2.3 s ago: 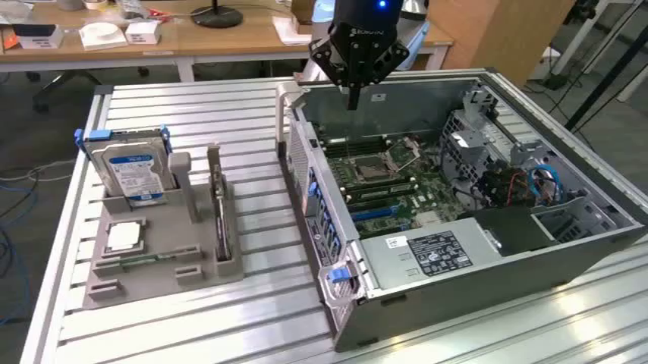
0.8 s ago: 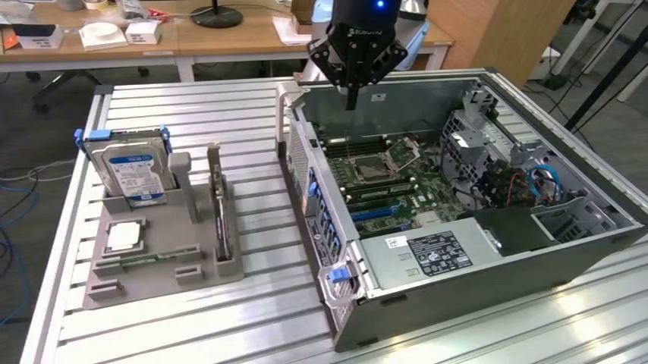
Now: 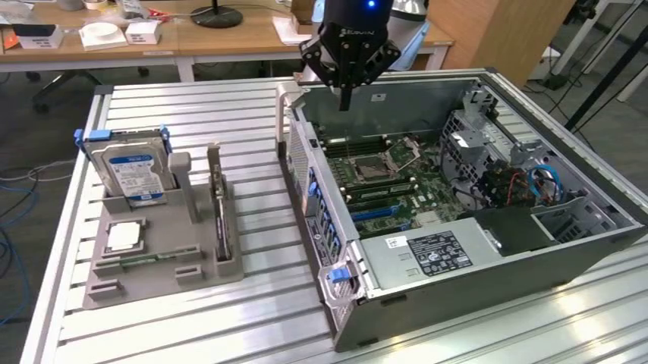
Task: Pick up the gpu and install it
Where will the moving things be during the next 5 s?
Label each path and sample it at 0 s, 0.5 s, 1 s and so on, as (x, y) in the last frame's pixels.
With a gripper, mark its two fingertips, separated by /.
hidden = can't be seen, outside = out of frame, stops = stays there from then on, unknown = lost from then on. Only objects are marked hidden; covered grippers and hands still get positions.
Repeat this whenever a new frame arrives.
black robot gripper: (342, 110)/(346, 110) (339, 110)/(343, 110) (336, 110)/(340, 110) (334, 111)/(338, 111) (332, 111)/(336, 111) (330, 111)/(334, 111) (328, 111)/(332, 111) (325, 111)/(329, 111) (322, 112)/(326, 112) (318, 112)/(322, 112) (315, 112)/(319, 112)

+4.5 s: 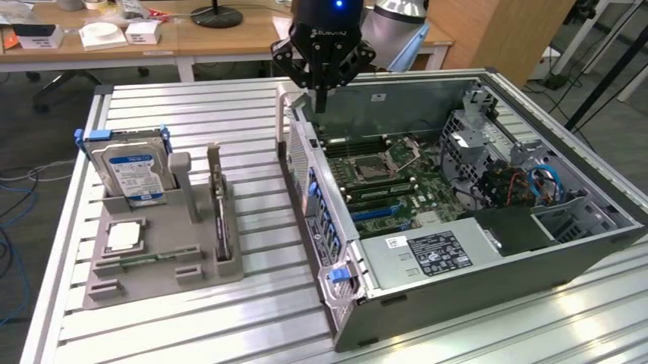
black robot gripper: (318, 112)/(322, 112) (315, 112)/(319, 112) (312, 113)/(316, 113) (309, 113)/(313, 113) (305, 114)/(309, 114) (301, 114)/(305, 114) (298, 114)/(302, 114) (294, 114)/(298, 114) (290, 114)/(295, 114) (286, 115)/(291, 115) (283, 115)/(287, 115)

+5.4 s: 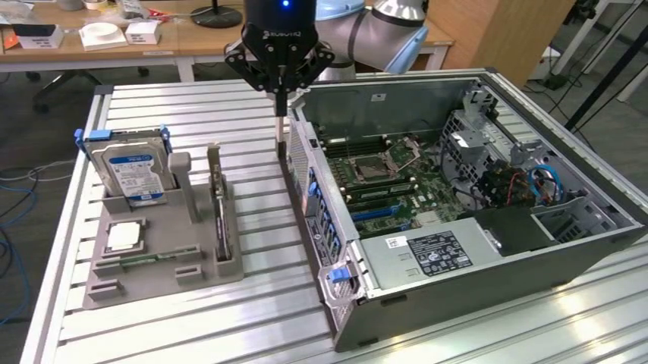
black robot gripper: (279, 115)/(285, 115) (275, 116)/(280, 116) (271, 116)/(276, 116) (267, 116)/(271, 116) (263, 117)/(268, 117) (259, 117)/(264, 117) (255, 118)/(260, 118) (250, 118)/(256, 118) (246, 119)/(251, 119) (241, 119)/(246, 119) (236, 120)/(241, 120)

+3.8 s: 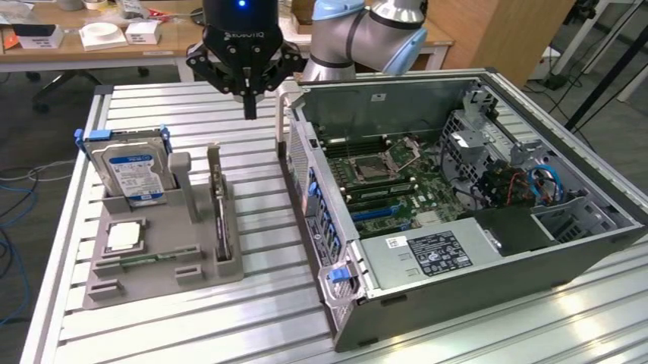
black robot gripper: (248, 118)/(253, 118) (243, 119)/(248, 119) (238, 120)/(243, 120) (233, 120)/(238, 120) (228, 121)/(233, 121) (223, 122)/(228, 122) (219, 122)/(224, 122) (215, 123)/(220, 123) (211, 123)/(216, 123) (207, 124)/(212, 124) (205, 124)/(210, 124)

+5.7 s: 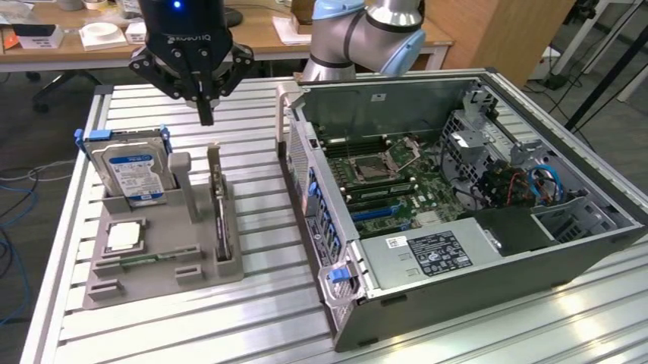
black robot gripper: (205, 124)/(210, 124) (204, 126)/(210, 126) (204, 127)/(210, 127) (204, 128)/(209, 128) (204, 129)/(209, 129) (204, 130)/(209, 130) (204, 132)/(209, 132) (203, 133)/(209, 133) stops

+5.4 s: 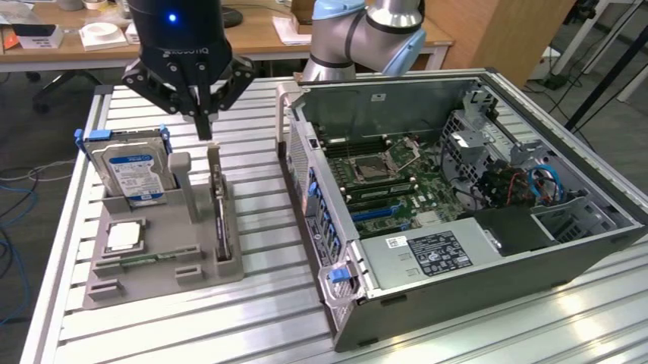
black robot gripper: (202, 139)/(209, 139) (202, 141)/(209, 141) (203, 144)/(209, 144) (204, 146)/(210, 146) (204, 149)/(210, 148) (204, 150)/(210, 150) (204, 151)/(210, 151) (204, 151)/(210, 151) (204, 151)/(210, 151) (199, 152)/(214, 151) (195, 153)/(218, 151)

